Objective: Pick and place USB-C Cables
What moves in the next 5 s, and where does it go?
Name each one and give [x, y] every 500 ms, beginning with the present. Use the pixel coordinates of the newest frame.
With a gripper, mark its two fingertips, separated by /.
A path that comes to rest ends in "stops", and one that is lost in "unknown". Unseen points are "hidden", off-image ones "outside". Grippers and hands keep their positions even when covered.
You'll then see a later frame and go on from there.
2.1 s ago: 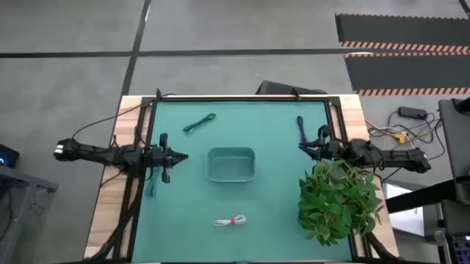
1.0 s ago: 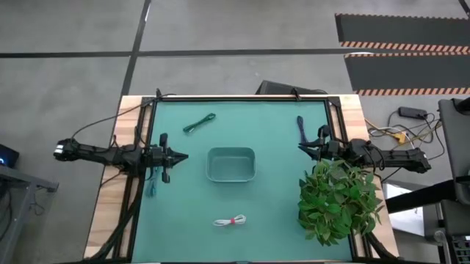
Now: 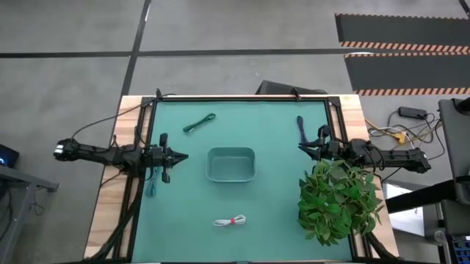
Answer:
robot's left gripper: [188, 158]/[188, 158] [188, 158]/[188, 158] [188, 157]/[188, 157] [188, 156]/[188, 156] [175, 143]/[175, 143] [142, 126]/[142, 126] [139, 125]/[139, 125] stops
robot's right gripper: [296, 149]/[296, 147] [296, 149]/[296, 147] [296, 149]/[296, 147] [298, 145]/[298, 144] [295, 140]/[296, 138] [287, 131]/[287, 130] [275, 128]/[276, 127] [268, 125]/[269, 124] [278, 120]/[279, 119] [290, 123]/[291, 122] [301, 125]/[302, 124]

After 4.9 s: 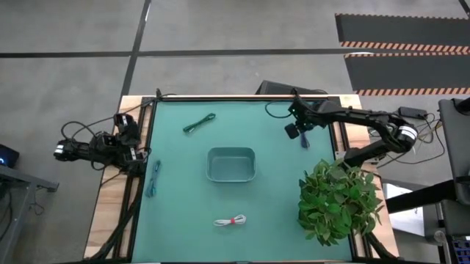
dark blue bundled cable: [303, 132] [303, 132] [303, 132] [303, 132] [303, 132] [303, 132] [302, 131] [297, 127] [291, 123] [283, 119] [269, 120]
robot's right gripper: [299, 126]/[300, 125] [302, 123]/[303, 122] [299, 123]/[305, 120] [297, 125]/[306, 122] [297, 127]/[305, 125] [298, 130]/[305, 127] [300, 129]/[302, 129] [300, 127]/[301, 126] [292, 120]/[293, 119] [278, 115]/[279, 114] [264, 117]/[265, 115]

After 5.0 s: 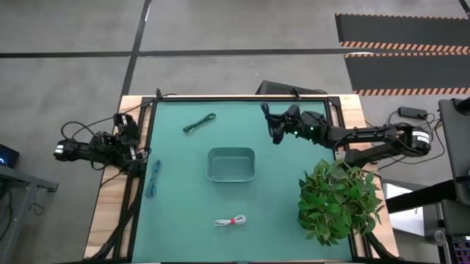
dark blue bundled cable: [269, 120] [259, 124] [254, 127] [248, 131] [243, 134] [240, 140] [236, 145] [235, 149] [233, 154] [232, 158] [231, 160]
robot's right gripper: [264, 117]/[265, 115] [256, 121]/[257, 120] [249, 124]/[249, 123] [241, 128]/[242, 127] [240, 133]/[240, 132] [231, 140]/[231, 139] [230, 146]/[230, 144] [227, 149]/[228, 148] [223, 155]/[224, 154] [224, 158]/[224, 157] [224, 161]/[224, 159]

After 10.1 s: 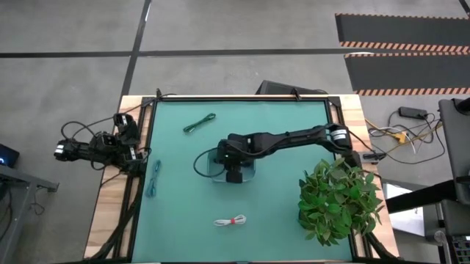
robot's left gripper: [137, 124]/[137, 124] [137, 124]/[137, 124] [152, 129]/[152, 129] [156, 130]/[156, 130] [169, 129]/[169, 129] [182, 122]/[182, 122] [195, 118]/[195, 118] [203, 118]/[203, 118] [206, 120]/[206, 120] [198, 121]/[198, 121] [200, 122]/[200, 122]
robot's right gripper: [224, 166]/[225, 160] [223, 172]/[223, 166] [240, 166]/[239, 161] [256, 159]/[256, 155] [270, 154]/[270, 150] [274, 152]/[274, 148] [278, 127]/[279, 124] [285, 114]/[287, 112] stops

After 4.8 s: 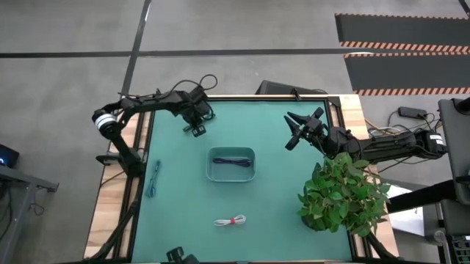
green bundled cable: [200, 122] [200, 122] [200, 122] [200, 122] [200, 122] [199, 122] [199, 122] [199, 124] [202, 128] [212, 137] [226, 150]
robot's left gripper: [201, 122]/[201, 122] [200, 122]/[200, 124] [203, 115]/[205, 120] [201, 120]/[202, 124] [201, 121]/[202, 125] [200, 121]/[201, 124] [200, 122]/[200, 123] [197, 121]/[197, 121] [199, 123]/[199, 123] [213, 137]/[213, 138] [228, 151]/[228, 152]

